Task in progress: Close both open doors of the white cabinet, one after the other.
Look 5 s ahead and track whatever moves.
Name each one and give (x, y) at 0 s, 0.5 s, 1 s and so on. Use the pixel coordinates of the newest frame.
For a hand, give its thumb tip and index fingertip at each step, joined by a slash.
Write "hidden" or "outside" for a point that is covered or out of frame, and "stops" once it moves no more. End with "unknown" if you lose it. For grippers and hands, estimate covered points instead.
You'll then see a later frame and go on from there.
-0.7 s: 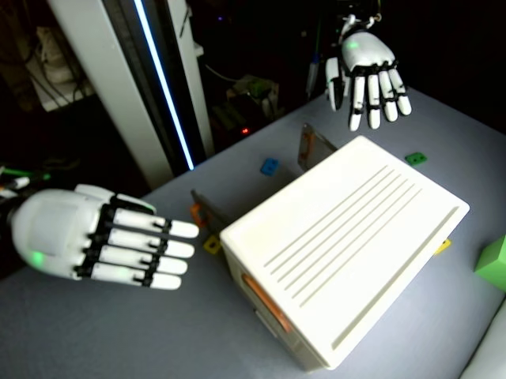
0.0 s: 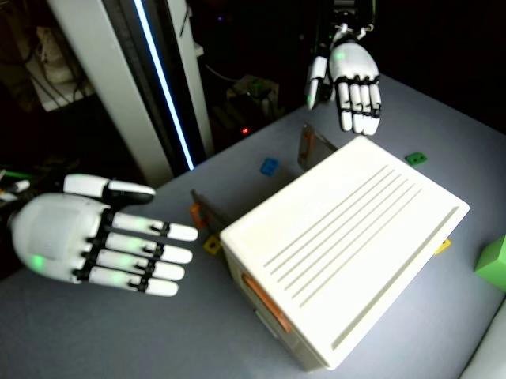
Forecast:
translucent cabinet door with orange handle: (318, 156) (313, 159) (308, 165) (304, 172) hidden hidden hidden hidden hidden hidden hidden
translucent cabinet door with orange handle: (213, 218) (213, 218) (213, 218) (213, 218) (213, 218) (213, 218) (215, 216) (218, 215) (221, 213) (228, 210) (246, 205)
left robot hand: (154, 193)/(197, 235) (155, 191)/(197, 238) (156, 191)/(197, 240) (156, 191)/(198, 239) (156, 191)/(198, 239) (157, 181)/(201, 225) (162, 173)/(208, 210) (168, 165)/(217, 194) (173, 161)/(224, 186) (179, 159)/(230, 183) (189, 156)/(242, 178)
right robot hand: (310, 108)/(347, 130) (296, 113)/(326, 139) (287, 117)/(312, 146) (281, 122)/(302, 152) (274, 131)/(289, 162) (276, 123)/(295, 154) (293, 115)/(322, 141) (315, 107)/(355, 127) (323, 104)/(367, 121) stops

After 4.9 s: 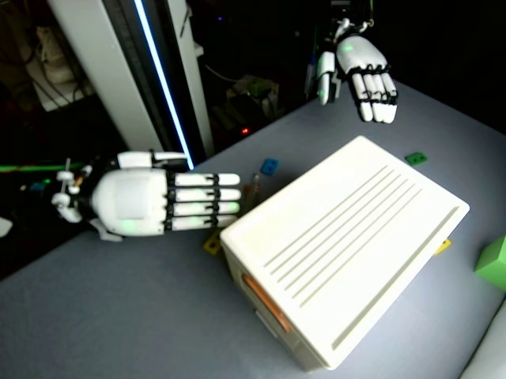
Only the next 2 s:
left robot hand: (187, 156)/(240, 179) (197, 154)/(250, 174) (202, 155)/(254, 175) (181, 168)/(230, 198) (162, 162)/(210, 203)
right robot hand: (323, 104)/(368, 121) (323, 104)/(367, 121) (323, 103)/(367, 120) (326, 101)/(377, 112) (337, 96)/(414, 85)

